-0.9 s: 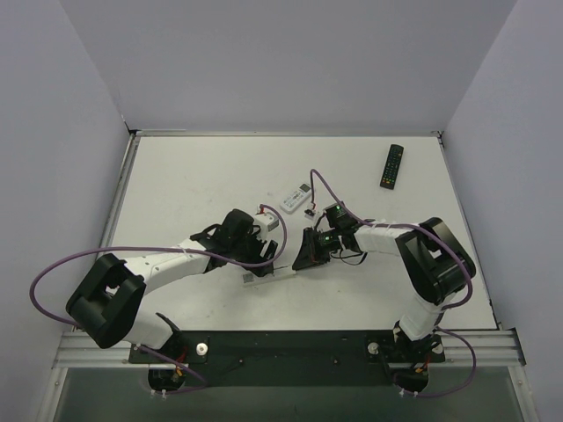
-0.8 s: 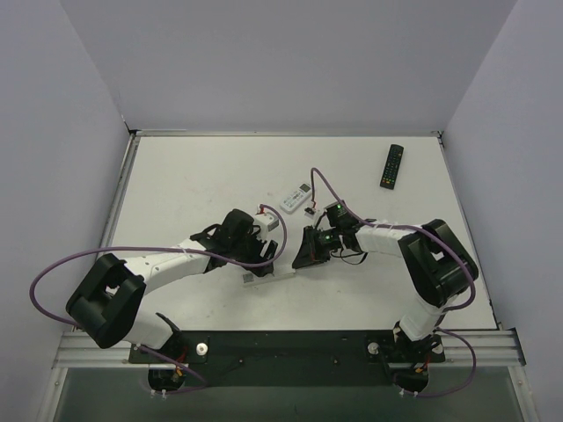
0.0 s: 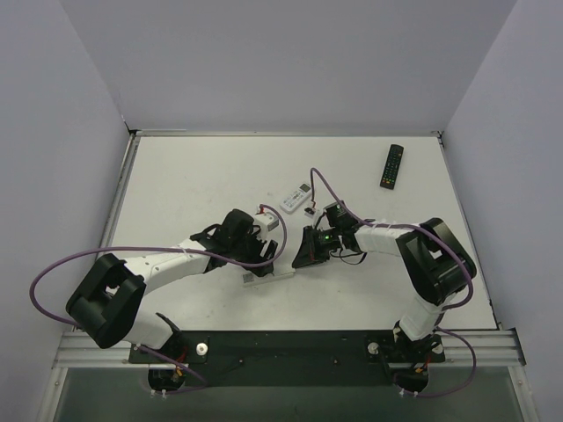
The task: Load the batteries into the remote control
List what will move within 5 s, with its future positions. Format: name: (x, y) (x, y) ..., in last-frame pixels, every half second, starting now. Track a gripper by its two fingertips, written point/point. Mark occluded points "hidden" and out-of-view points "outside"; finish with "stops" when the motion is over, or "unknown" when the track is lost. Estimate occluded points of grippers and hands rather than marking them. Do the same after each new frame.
robot's left gripper: (256, 258)/(273, 270) (246, 253)/(267, 260) (236, 259)/(259, 260) (231, 270)/(253, 270) (232, 273)/(253, 271) (234, 275)/(253, 273) (236, 274)/(255, 273) (238, 275)/(255, 273) (240, 276)/(253, 275) (240, 276)/(252, 275) (235, 271)/(253, 269)
robot's right gripper: (293, 266)/(293, 266) (293, 268)/(293, 268) (294, 269)/(296, 269) (287, 265)/(296, 264) (280, 268)/(297, 264) (280, 270)/(296, 266) (278, 270)/(293, 266) (279, 273)/(291, 269) (280, 272)/(290, 270) (279, 273)/(288, 270) (275, 266)/(295, 261)

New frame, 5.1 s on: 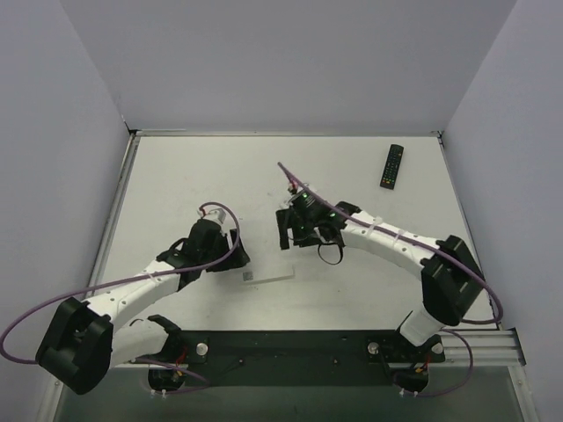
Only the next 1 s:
robot's left gripper: (227, 262)/(249, 259) (161, 210)/(190, 197) (87, 214)/(119, 198)
robot's right gripper: (282, 245)/(305, 241) (387, 191)/(418, 205) (413, 191)/(446, 207)

